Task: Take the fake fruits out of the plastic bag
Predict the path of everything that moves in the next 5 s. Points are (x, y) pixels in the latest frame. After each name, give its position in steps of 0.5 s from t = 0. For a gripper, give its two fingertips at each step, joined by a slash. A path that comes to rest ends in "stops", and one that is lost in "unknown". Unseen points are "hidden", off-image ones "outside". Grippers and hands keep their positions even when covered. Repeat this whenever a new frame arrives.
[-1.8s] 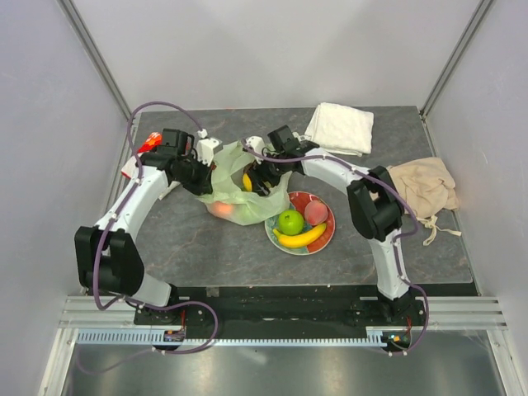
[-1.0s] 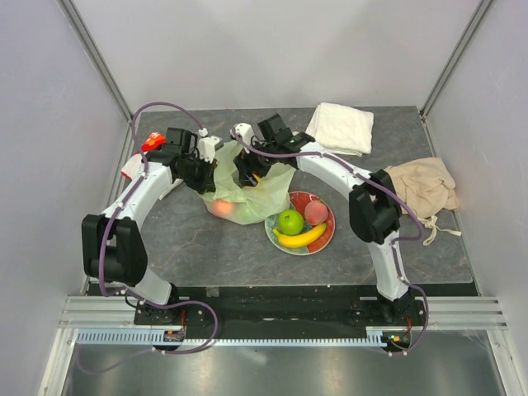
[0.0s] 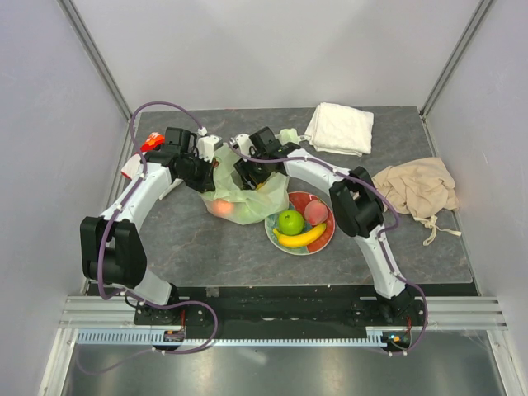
light green plastic bag: (246, 182) (247, 183) (246, 180) (241, 173) (236, 172) (234, 172) (234, 172) (233, 173) (233, 173) (234, 177) (234, 182)
yellow mango: (255, 180) (260, 172) (296, 170) (308, 182) (304, 187) (298, 193) (297, 195) (299, 204) stops
robot's left gripper: (214, 188)/(214, 188) (214, 187)/(214, 187) (214, 186)/(214, 186) (185, 167)/(185, 167) (168, 161)/(168, 161) (169, 163)/(169, 163) (171, 165)/(171, 165) (173, 165)/(173, 165) (175, 164)/(175, 164) (192, 166)/(192, 166) (201, 199)/(201, 199)
robot's right gripper: (246, 187)/(254, 177) (239, 162)/(246, 150) (276, 158)/(283, 147) (293, 170)/(302, 163) (288, 177)/(297, 170) (282, 185)/(290, 179) (282, 188)/(289, 181) (283, 197)/(291, 190) (283, 199)/(295, 188) (296, 175)/(309, 158) (233, 175)/(238, 162)

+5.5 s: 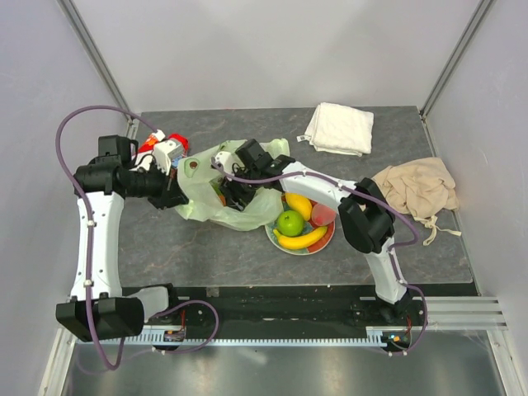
light green plastic bag: (233, 186) (225, 195) (219, 197) (213, 200) (213, 200) (213, 202) (213, 202) (213, 203) (213, 205) stops
orange: (224, 197) (221, 204) (218, 203) (215, 201) (215, 207) (215, 214) (214, 215) (213, 215) (214, 215) (215, 215) (213, 204)
robot's left gripper: (188, 200)/(188, 200) (176, 228)/(176, 228) (156, 238)/(156, 238) (159, 236)/(159, 236) (163, 242)/(163, 242) (164, 242)/(164, 242) (165, 243)/(165, 243) (166, 244)/(166, 244) (169, 257)/(169, 257) (169, 257)/(169, 257) (173, 254)/(173, 254)
robot's right gripper: (227, 210)/(234, 198) (213, 216)/(225, 197) (211, 204)/(226, 187) (209, 201)/(223, 183) (209, 230)/(220, 209) (211, 230)/(222, 210) (208, 226)/(217, 208) (213, 228)/(222, 207) (209, 221)/(219, 200) (213, 227)/(221, 208) (209, 214)/(215, 194)

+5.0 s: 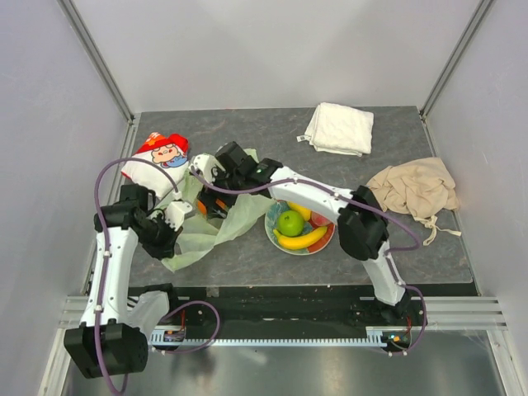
light green plastic bag: (214, 209) (218, 195) (219, 184) (219, 175) (218, 171) (217, 172) (217, 172) (217, 172) (218, 173) (223, 178) (227, 177)
orange: (210, 205) (240, 200) (262, 200) (268, 199) (274, 201) (272, 208) (274, 211) (276, 208) (281, 204) stops
robot's left gripper: (173, 255)/(173, 255) (180, 234)/(180, 234) (188, 184)/(188, 184) (195, 128)/(195, 128) (197, 127)/(197, 127) (197, 130)/(197, 130) (197, 131)/(197, 131) (197, 132)/(197, 132) (197, 132)/(197, 132) (194, 152)/(194, 152) (192, 161)/(192, 161)
robot's right gripper: (209, 216)/(216, 196) (242, 214)/(247, 191) (268, 210)/(272, 190) (269, 208)/(272, 188) (274, 211)/(275, 192) (275, 221)/(273, 202) (276, 222)/(274, 203) (275, 223)/(273, 200) (266, 212)/(265, 189) (252, 147)/(267, 126) (246, 149)/(263, 136)

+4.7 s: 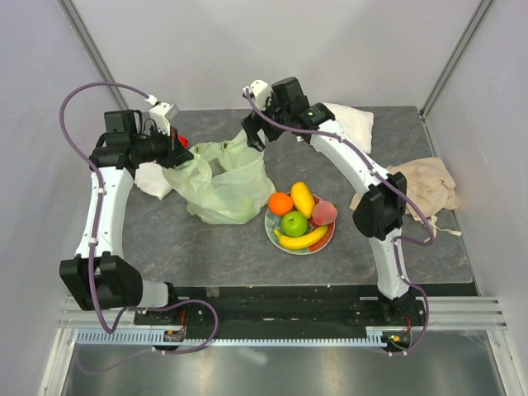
light green plastic bag: (225, 180) (227, 176) (238, 138) (256, 117) (264, 148) (263, 151) (263, 152) (260, 151) stops
green pear: hidden hidden hidden hidden (269, 154) (268, 154) (268, 156) (268, 155) (266, 152) (264, 150) (280, 177)
robot's left gripper: (193, 155)/(193, 155) (193, 162)/(193, 162) (198, 99)/(198, 99) (220, 124)/(220, 124) (222, 177)/(222, 177) (224, 176)/(224, 176) (224, 182)/(224, 182) (224, 184)/(224, 184) (225, 183)/(225, 183) (223, 181)/(223, 181) (220, 171)/(220, 171)
robot's right gripper: (249, 144)/(265, 126) (250, 137)/(259, 131) (279, 79)/(279, 79) (308, 87)/(308, 87) (300, 137)/(318, 124) (265, 155)/(270, 147) (258, 165)/(270, 152) (257, 159)/(275, 145) (262, 163)/(278, 151) (258, 152)/(272, 139) (279, 193)/(287, 178)

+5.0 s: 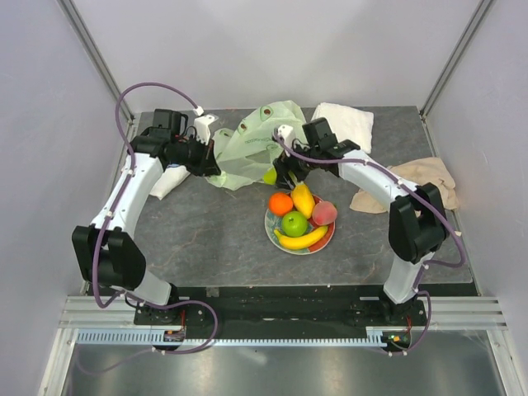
green pear: (279, 176) (292, 194) (301, 203) (300, 201) (299, 201) (300, 201) (301, 202) stops
robot's left gripper: (220, 172)/(220, 172) (220, 170)/(220, 170) (220, 170)/(220, 170) (219, 169)/(219, 169) (218, 170)/(218, 170) (218, 169)/(218, 169) (218, 169)/(218, 169) (221, 167)/(221, 167) (228, 157)/(228, 157) (228, 169)/(228, 169) (230, 172)/(230, 172)
robot's right gripper: (276, 186)/(285, 172) (294, 204)/(298, 184) (306, 214)/(312, 194) (298, 207)/(308, 192) (298, 210)/(307, 196) (298, 211)/(308, 197) (298, 211)/(310, 193) (287, 171)/(300, 152) (254, 167)/(263, 157) (268, 136)/(287, 124) (271, 145)/(289, 135)

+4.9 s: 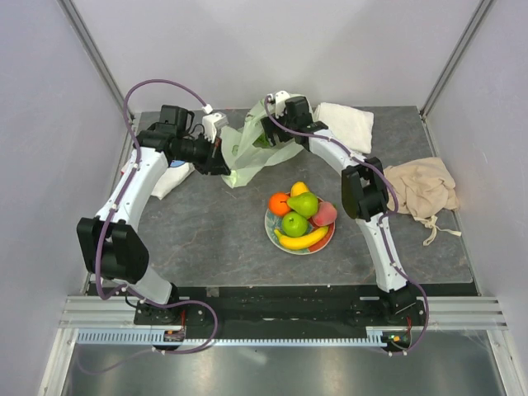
light green plastic bag: (263, 140) (265, 139) (270, 140) (269, 138) (272, 138) (272, 138) (279, 147) (286, 150) stops
bunch of green grapes: (263, 141) (265, 147) (261, 152) (264, 150) (268, 152) (273, 149) (278, 143) (284, 129) (300, 121) (317, 115) (324, 149)
robot's left gripper: (230, 172)/(230, 172) (223, 182)/(223, 182) (224, 196)/(225, 197) (217, 146)/(236, 168) (248, 135)/(250, 136) (232, 147)/(232, 147) (232, 150)/(244, 160) (260, 138)/(274, 156) (269, 129)/(277, 140) (263, 138)/(263, 138) (264, 135)/(264, 135)
robot's right gripper: (268, 138)/(286, 128) (270, 128)/(291, 117) (252, 166)/(265, 156) (244, 153)/(260, 140) (248, 152)/(255, 147) (256, 149)/(256, 149) (263, 135)/(263, 135) (275, 119)/(275, 119) (292, 101)/(292, 101) (317, 91)/(317, 91) (312, 163)/(312, 163)

